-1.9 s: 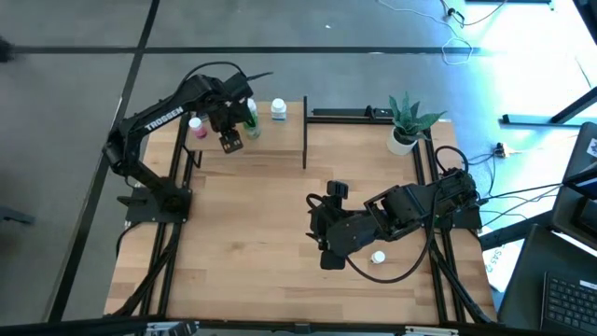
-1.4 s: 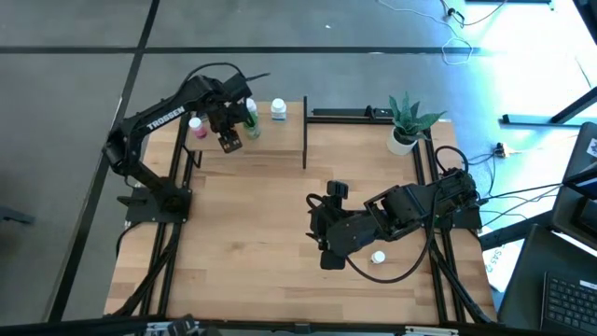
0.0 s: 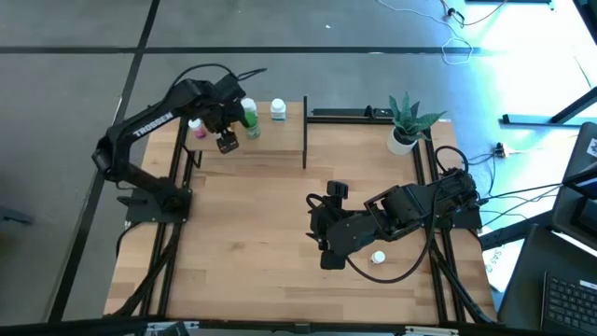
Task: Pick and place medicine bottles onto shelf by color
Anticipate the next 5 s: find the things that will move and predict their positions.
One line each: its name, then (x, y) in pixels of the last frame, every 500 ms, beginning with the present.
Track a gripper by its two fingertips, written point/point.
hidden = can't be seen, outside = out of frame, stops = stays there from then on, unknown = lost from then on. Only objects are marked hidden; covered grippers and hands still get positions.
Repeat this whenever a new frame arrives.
robot's left gripper: (225, 126)/(231, 140) (224, 123)/(230, 139) (239, 160)/(238, 179) (235, 190)/(232, 209) (231, 188)/(230, 207) stops
robot's right gripper: (307, 234)/(309, 213) (307, 234)/(309, 213) (307, 234)/(309, 213) (307, 234)/(309, 213) (318, 235)/(323, 216) (344, 239)/(354, 226) (370, 250)/(381, 240) (377, 259)/(388, 248) (376, 260)/(386, 250) stops

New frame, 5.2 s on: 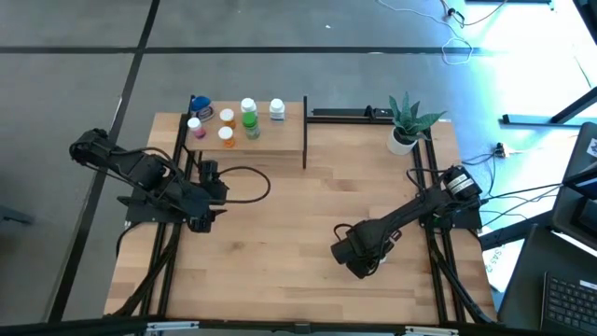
small white medicine bottle: (378, 258) hidden hidden (295, 146) (288, 144) (285, 139) (288, 135) (291, 134) hidden hidden (291, 141)
robot's left gripper: (230, 190)/(228, 210) (230, 190)/(228, 210) (230, 190)/(227, 210) (230, 190)/(228, 210) (231, 177)/(232, 197) (233, 162)/(238, 181) (235, 158)/(240, 177) (234, 158)/(240, 177) (235, 157)/(240, 175) (250, 152)/(253, 172) (260, 149)/(262, 168)
robot's right gripper: (376, 262)/(384, 254) (364, 261)/(371, 253) (316, 219)/(322, 211) (303, 159)/(308, 150) (292, 144)/(296, 136) (287, 145)/(293, 137) (290, 134)/(296, 127) (298, 135)/(305, 129) (295, 140)/(301, 133) (296, 141)/(301, 133) (298, 147)/(302, 139)

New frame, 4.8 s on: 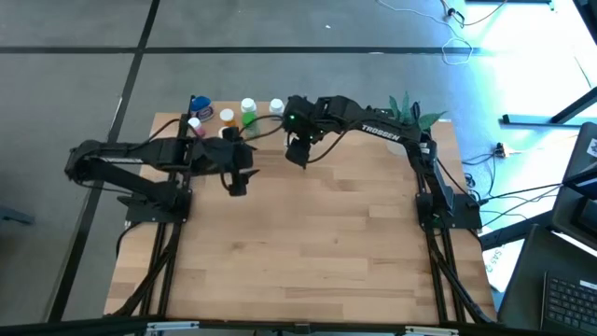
robot's left gripper: (258, 150)/(260, 169) (266, 158)/(265, 177) (278, 164)/(278, 181) (273, 162)/(272, 180) (282, 167)/(279, 185) (292, 173)/(288, 191) (298, 174)/(294, 192) (301, 172)/(297, 190) (287, 171)/(285, 188) (294, 169)/(293, 186) (298, 171)/(296, 188)
robot's right gripper: (295, 145)/(299, 137) (301, 162)/(305, 153) (316, 178)/(319, 169) (317, 174)/(320, 165) (315, 185)/(316, 175) (309, 187)/(309, 177) stops

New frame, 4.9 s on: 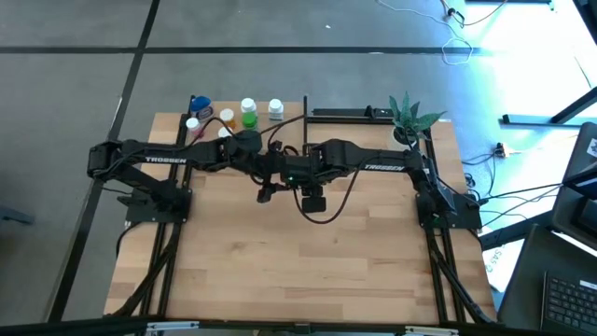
small white medicine bottle: hidden hidden hidden hidden hidden hidden (290, 174) (292, 156) (288, 150) (282, 148) (277, 146)
robot's left gripper: (297, 172)/(294, 189) (303, 175)/(300, 191) (304, 173)/(302, 190) (304, 177)/(302, 188) (303, 178)/(302, 187) (301, 177)/(300, 186) (296, 173)/(296, 181) (294, 154)/(296, 162) (271, 147)/(275, 154) (276, 150)/(280, 157) (275, 145)/(281, 151)
robot's right gripper: (306, 187)/(306, 176) (305, 187)/(305, 176) (304, 187)/(304, 177) (304, 187)/(304, 176) (304, 188)/(304, 175) (306, 189)/(305, 174) (314, 178)/(315, 162) (317, 173)/(320, 157) stops

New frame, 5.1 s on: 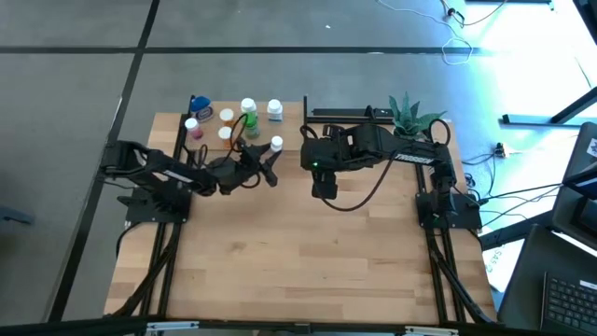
robot's left gripper: (276, 144)/(281, 150) (275, 140)/(280, 146) (272, 135)/(278, 140) (272, 135)/(277, 140) (272, 135)/(277, 140) (272, 135)/(277, 140) (270, 133)/(278, 140) (270, 132)/(279, 139) (269, 130)/(278, 138) (268, 128)/(279, 138) (268, 125)/(279, 135)
robot's right gripper: (315, 171)/(317, 155) (314, 171)/(317, 155) (312, 164)/(316, 148) (304, 155)/(310, 139) (290, 150)/(296, 135) stops

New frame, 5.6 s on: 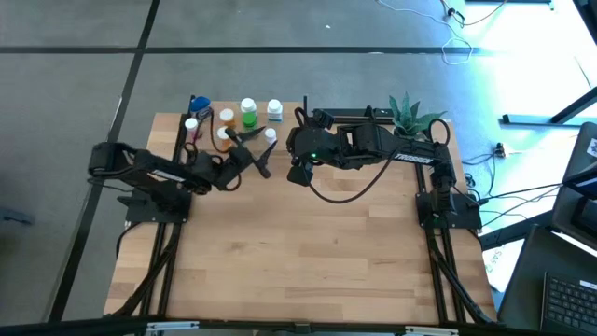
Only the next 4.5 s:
robot's left gripper: (265, 127)/(277, 139) (249, 146)/(260, 160) (223, 158)/(234, 172) (218, 180)/(223, 189) (220, 209)/(220, 209) (230, 217)/(230, 217) (236, 195)/(236, 195) (227, 182)/(227, 182) (225, 183)/(225, 183) (232, 191)/(232, 191)
robot's right gripper: (289, 150)/(296, 135) (289, 150)/(296, 135) (283, 156)/(288, 140) (295, 166)/(297, 159) (325, 178)/(325, 177) (361, 200)/(361, 200) (377, 197)/(377, 197) (391, 202)/(391, 202) (398, 198)/(398, 198) (393, 203)/(393, 203)

